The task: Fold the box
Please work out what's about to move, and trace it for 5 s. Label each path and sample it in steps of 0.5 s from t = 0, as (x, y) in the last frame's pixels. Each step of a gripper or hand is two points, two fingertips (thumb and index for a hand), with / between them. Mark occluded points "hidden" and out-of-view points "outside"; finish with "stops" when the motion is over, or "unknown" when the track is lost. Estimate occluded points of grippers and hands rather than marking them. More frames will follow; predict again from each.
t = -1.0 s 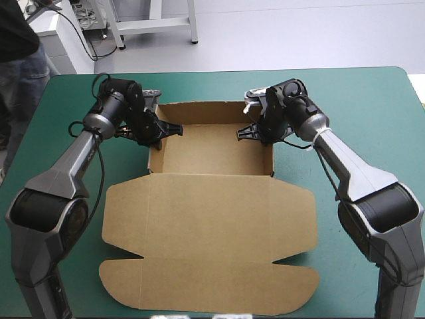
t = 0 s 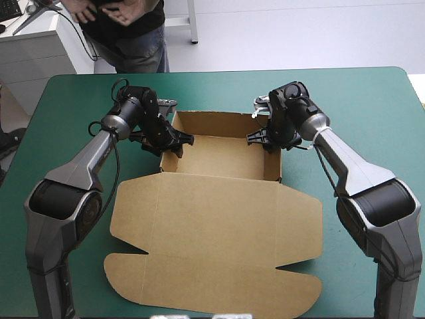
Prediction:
brown cardboard box: (216, 218) (216, 218) (216, 218) (216, 218) (216, 218) (221, 222) (255, 218) (304, 208) (353, 198) (371, 194) (371, 194)
left gripper: (161, 156)/(180, 157) (152, 126)/(178, 129) (136, 114)/(153, 120) (109, 161)/(122, 181) (94, 233)/(107, 261) (97, 263)/(110, 292) (98, 269)/(112, 298) stops
right gripper: (269, 152)/(287, 150) (265, 131)/(292, 127) (270, 114)/(300, 110) (270, 124)/(300, 120) (265, 149)/(292, 146) (266, 156)/(279, 154) outside outside outside outside outside
hand of person in jeans on the left: (96, 10)/(93, 21) (117, 2)/(110, 7) outside outside outside outside outside outside outside outside outside
hand of person in jeans on the right: (106, 5)/(103, 11) (130, 1)/(134, 7) outside outside outside outside outside outside outside outside outside
hand of person in dark trousers: outside outside (65, 52)/(57, 54) (137, 18)/(131, 23) (181, 8)/(173, 10) outside outside outside outside outside outside

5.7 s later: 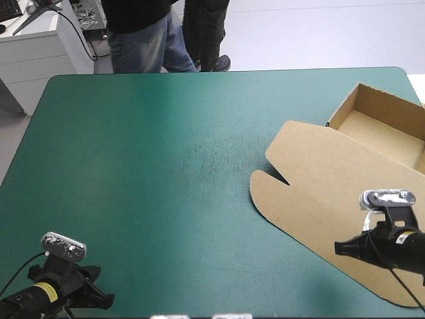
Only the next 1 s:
left gripper: (99, 269)/(112, 297) (106, 271)/(116, 299) (113, 273)/(121, 301)
right gripper: (357, 242)/(382, 226) (348, 263)/(367, 242) (338, 284)/(352, 258)

